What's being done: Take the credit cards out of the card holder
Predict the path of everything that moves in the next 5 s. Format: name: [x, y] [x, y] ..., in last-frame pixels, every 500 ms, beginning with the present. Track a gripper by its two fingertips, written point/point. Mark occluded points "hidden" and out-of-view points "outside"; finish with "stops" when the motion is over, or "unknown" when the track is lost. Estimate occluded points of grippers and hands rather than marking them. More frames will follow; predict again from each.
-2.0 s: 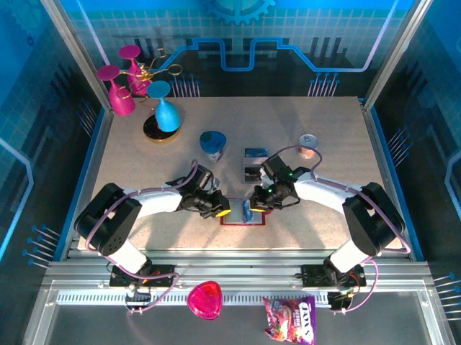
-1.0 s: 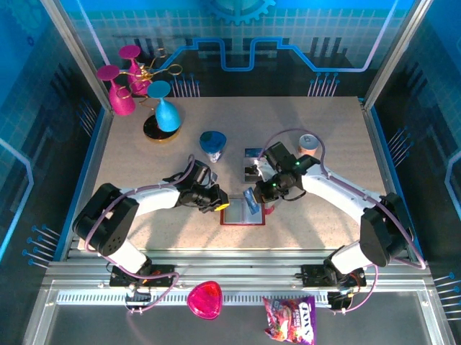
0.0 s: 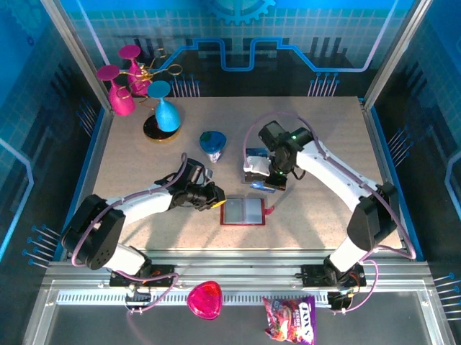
blue credit card: [263, 186] [263, 167] [259, 155] [260, 150] stops
robot's right gripper: [267, 185]/[267, 185] [267, 164]/[267, 164] [263, 152]/[263, 152] [261, 147]/[261, 147] [261, 147]/[261, 147] [260, 149]/[260, 149] [260, 149]/[260, 146] [259, 149]/[259, 144] [257, 154]/[259, 148] [254, 170]/[257, 166] [238, 187]/[241, 186]

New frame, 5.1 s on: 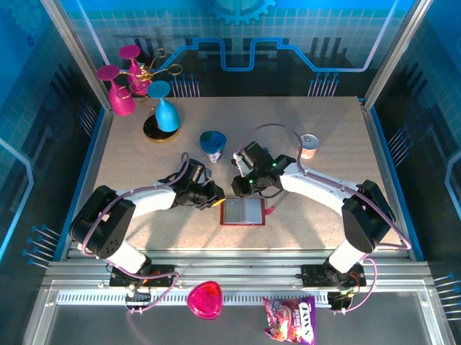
robot's left gripper: [222, 199]/[224, 198] [223, 206]/[223, 206] [221, 211]/[222, 211] [221, 208]/[222, 208] [220, 211]/[221, 211] [220, 212]/[220, 211] [220, 212]/[220, 212] [220, 212]/[221, 211] [221, 209]/[223, 207] [224, 212]/[227, 210] [225, 212]/[228, 210]
robot's right gripper: [236, 190]/[239, 189] [233, 200]/[236, 200] [231, 205]/[235, 205] [230, 207]/[234, 207] [227, 208]/[234, 208] [225, 209]/[234, 210] [228, 212]/[238, 212] [229, 212]/[239, 213] [229, 211]/[239, 213] stops

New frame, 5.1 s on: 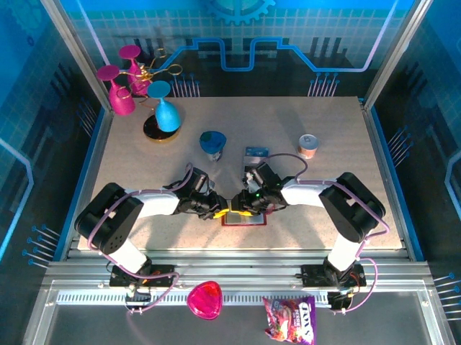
robot's left gripper: [225, 212]/[228, 210] [228, 211]/[231, 209] [230, 211]/[233, 209] [233, 208]/[238, 205] [242, 206]/[247, 203] [253, 204]/[258, 201] [255, 205]/[260, 201] [249, 209]/[255, 206] [239, 209]/[244, 205] [233, 211]/[236, 209] [230, 213]/[233, 211]
robot's right gripper: [232, 210]/[240, 212] [233, 209]/[239, 212] [235, 209]/[242, 212] [244, 202]/[250, 205] [255, 202]/[261, 206] [270, 198]/[276, 202] [271, 199]/[277, 203] [263, 205]/[269, 208] [248, 205]/[255, 208] [239, 205]/[245, 208] [237, 207]/[242, 209]

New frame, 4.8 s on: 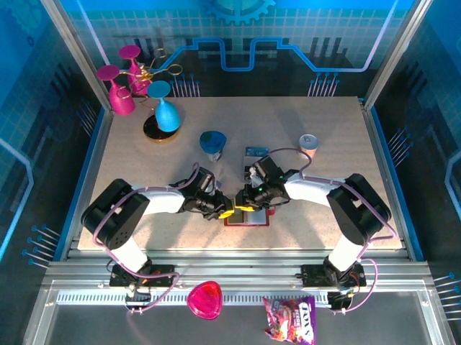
robot's right gripper: [236, 206]/[241, 208] [238, 209]/[242, 210] [237, 210]/[243, 212] [240, 210]/[246, 211] [242, 210]/[248, 211] [243, 211]/[249, 212] stops

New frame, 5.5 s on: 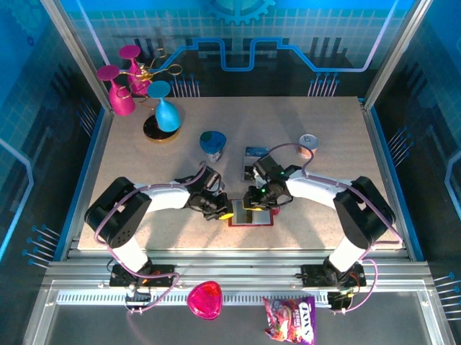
black credit card: [244, 212] [244, 212] [244, 212] [244, 212] [245, 211] [247, 211] [252, 210] [257, 210] [256, 210] [256, 210] [258, 202]
robot's right gripper: [246, 207]/[252, 208] [248, 210]/[254, 212] [248, 212]/[253, 213] [248, 212]/[252, 213] [249, 211]/[252, 212] [251, 211]/[252, 211] [259, 210]/[260, 210] [263, 209]/[263, 209] [260, 207]/[261, 208] [258, 209]/[259, 209] [260, 200]/[260, 200]

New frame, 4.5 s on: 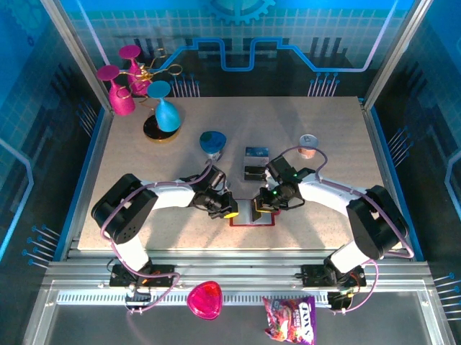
black credit card: [256, 210] [258, 202] [261, 193] [261, 186] [261, 179] [259, 168] [259, 163] [258, 164] [256, 168] stops
robot's left gripper: [236, 214]/[237, 214] [235, 215]/[237, 214] [234, 215]/[236, 214] [232, 213]/[236, 211] [225, 206]/[229, 204] [219, 206]/[223, 203] [219, 208]/[223, 205] [220, 207]/[224, 204] [219, 206]/[223, 203] [217, 204]/[221, 201] [213, 195]/[220, 190]
robot's right gripper: [258, 209]/[259, 209] [261, 200]/[261, 200] [267, 196]/[267, 196] [271, 193]/[271, 193] [266, 179]/[266, 179] [263, 166]/[263, 166] [262, 162]/[262, 162] [261, 163]/[261, 163] [260, 168]/[260, 167] [259, 168]/[259, 165] [263, 163]/[263, 157]

